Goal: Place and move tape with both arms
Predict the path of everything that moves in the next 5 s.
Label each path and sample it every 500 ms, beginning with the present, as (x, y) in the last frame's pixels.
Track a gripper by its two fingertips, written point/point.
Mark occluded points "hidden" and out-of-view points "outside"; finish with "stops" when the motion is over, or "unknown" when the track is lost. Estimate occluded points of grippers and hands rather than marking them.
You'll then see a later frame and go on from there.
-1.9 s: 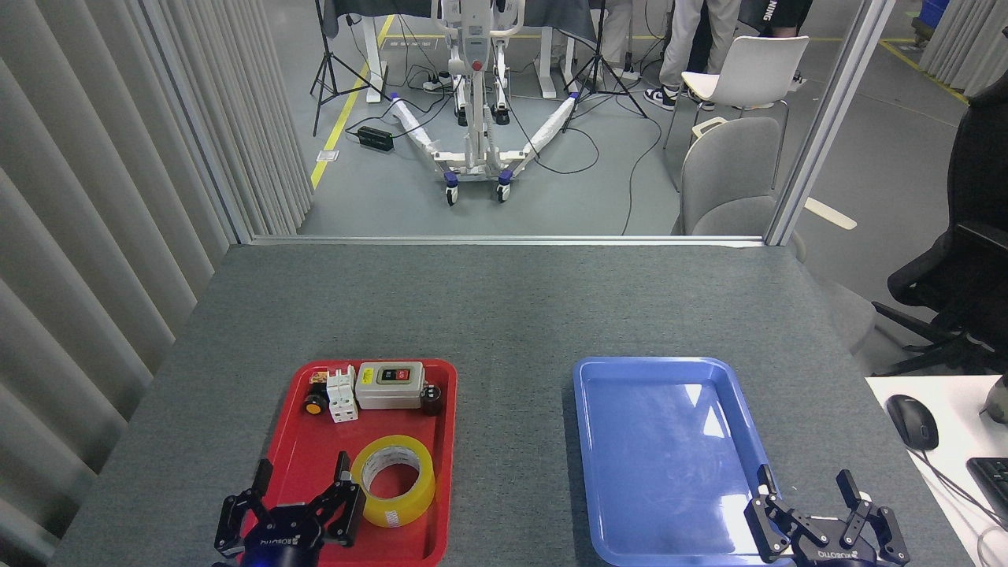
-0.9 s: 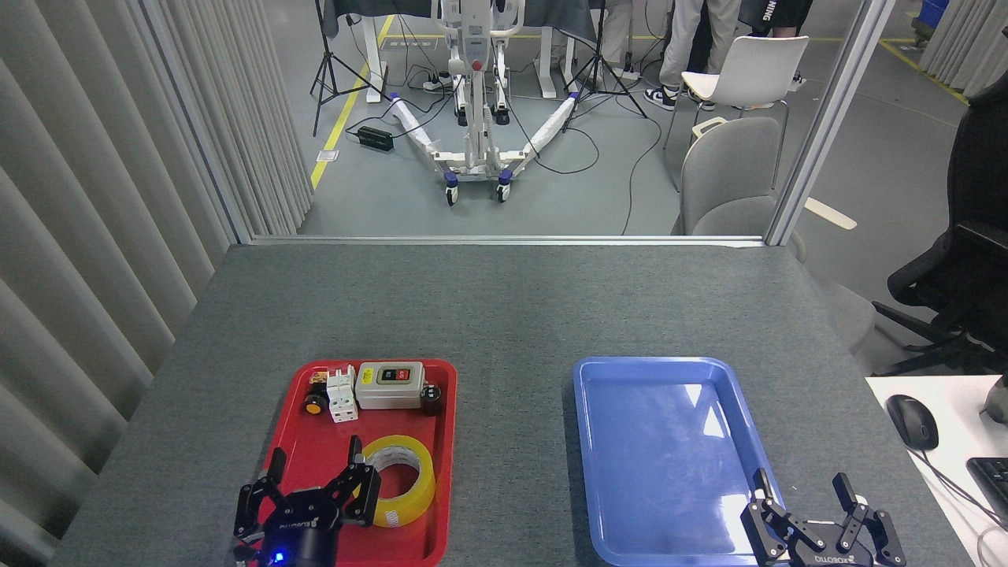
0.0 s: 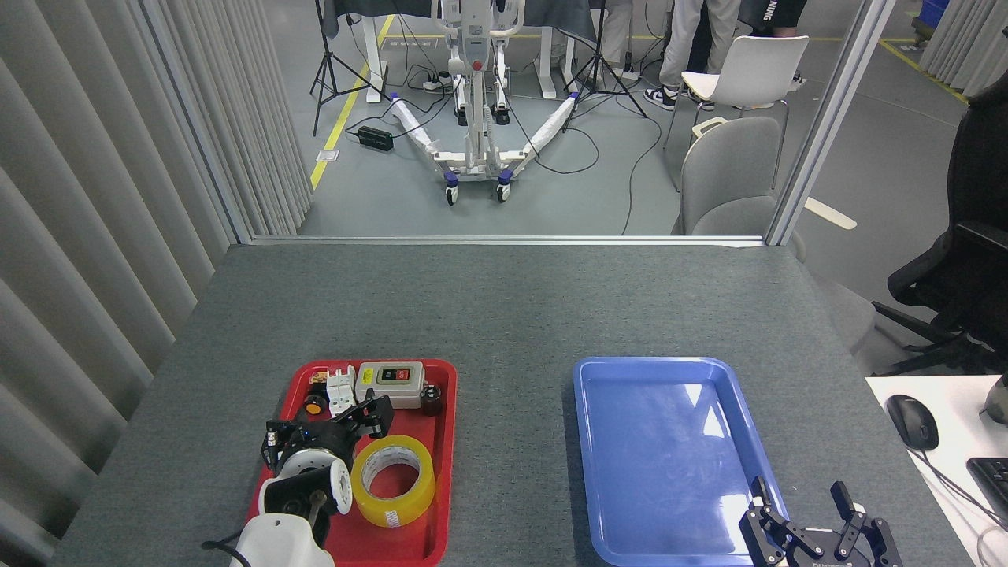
yellow tape roll: (392, 480) (392, 480) (392, 480) (392, 480) (392, 480) (392, 480) (387, 480) (370, 478) (395, 458) (453, 450) (507, 476)
robot's left gripper: (303, 414)/(366, 394) (332, 478)/(395, 458) (316, 479)/(380, 462) (313, 482)/(377, 469) (325, 486)/(387, 474) (333, 482)/(374, 475) (329, 482)/(363, 476) (329, 471)/(341, 469) (353, 462)/(353, 462) (441, 459)/(441, 459) (511, 505)/(511, 505)
robot's right gripper: (832, 482)/(758, 479) (831, 484)/(757, 481) (831, 485)/(757, 482) (830, 491)/(756, 487) (827, 492)/(754, 489) (822, 493)/(749, 489) (816, 484)/(742, 482) (791, 470)/(717, 471) (780, 469)/(707, 473) (778, 457)/(705, 468) (724, 451)/(671, 483)

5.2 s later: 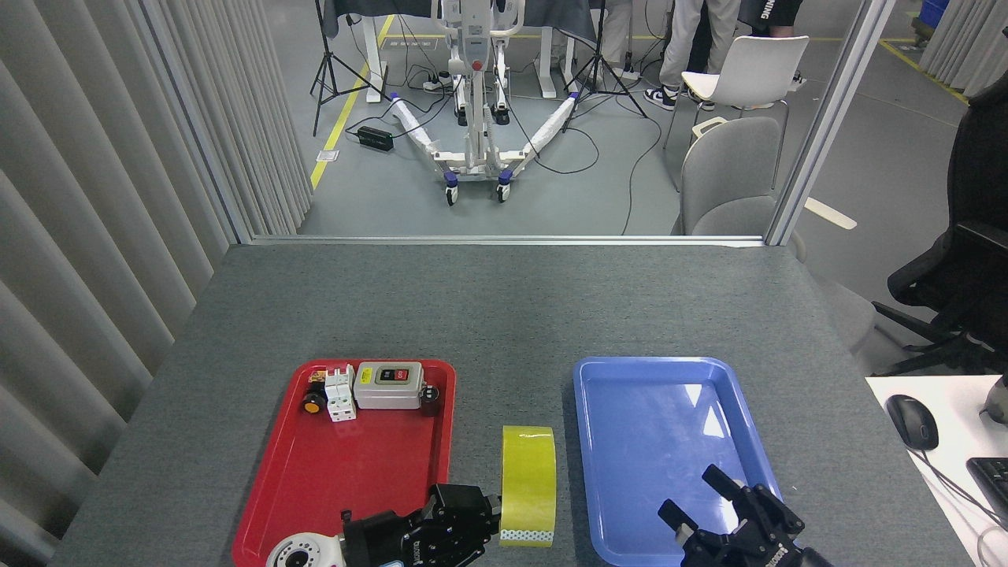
yellow tape roll: (528, 485) (557, 518) (554, 521) (553, 521) (546, 518) (543, 520) (539, 523) (534, 526) (524, 529) (521, 524) (530, 520)
robot's left gripper: (519, 507)/(519, 507) (559, 548)/(559, 548) (557, 551)/(557, 551) (556, 550)/(556, 550) (549, 546)/(549, 546) (546, 547)/(546, 547) (544, 547)/(544, 547) (536, 553)/(536, 547) (520, 556)/(524, 536) (501, 556)/(507, 522) (478, 537)/(482, 504)
robot's right gripper: (704, 471)/(664, 505) (644, 472)/(613, 508) (667, 477)/(646, 516) (602, 478)/(585, 519) (571, 488)/(559, 517) (561, 495)/(551, 516) (552, 497)/(544, 512) (549, 498)/(540, 512) (547, 500)/(538, 514) (546, 501)/(538, 516) (553, 498)/(545, 513)

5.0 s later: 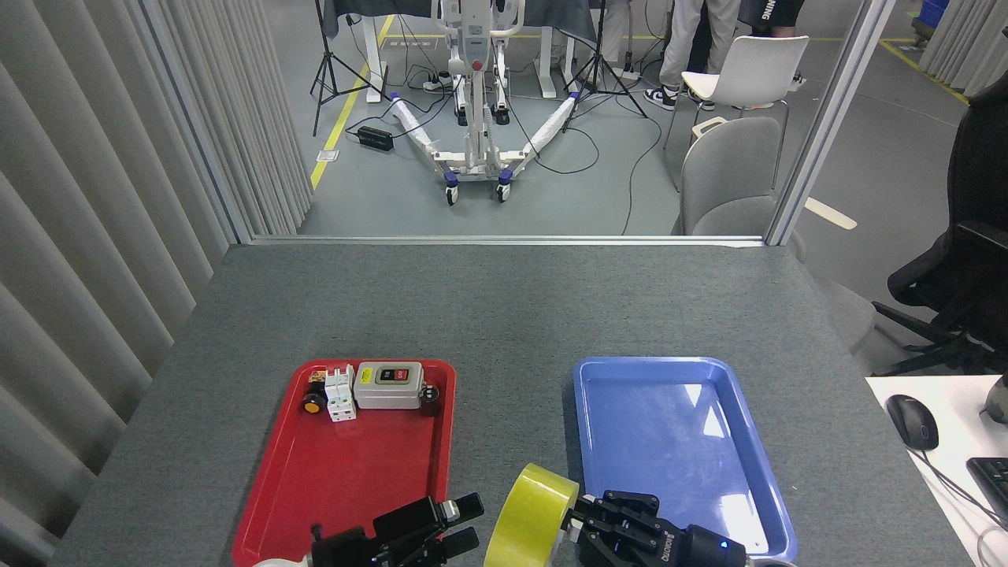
yellow tape roll: (531, 520) (626, 501) (706, 460) (715, 454) (693, 459) (687, 461) stops
robot's left gripper: (475, 534)/(479, 501) (353, 429)/(378, 410) (329, 429)/(397, 425) (341, 452)/(408, 452) (334, 449)/(400, 446) (336, 447)/(402, 444) (340, 452)/(404, 449) (337, 453)/(401, 449) (333, 454)/(398, 451) (329, 456)/(394, 452) (304, 449)/(370, 441)
robot's right gripper: (556, 497)/(547, 512) (651, 481)/(642, 491) (743, 460)/(728, 460) (757, 461)/(739, 457) (729, 464)/(711, 460) (735, 465)/(707, 458) (730, 449)/(698, 442) (787, 387)/(727, 386) (830, 416)/(755, 415) (845, 471)/(768, 468) (842, 479)/(766, 479)

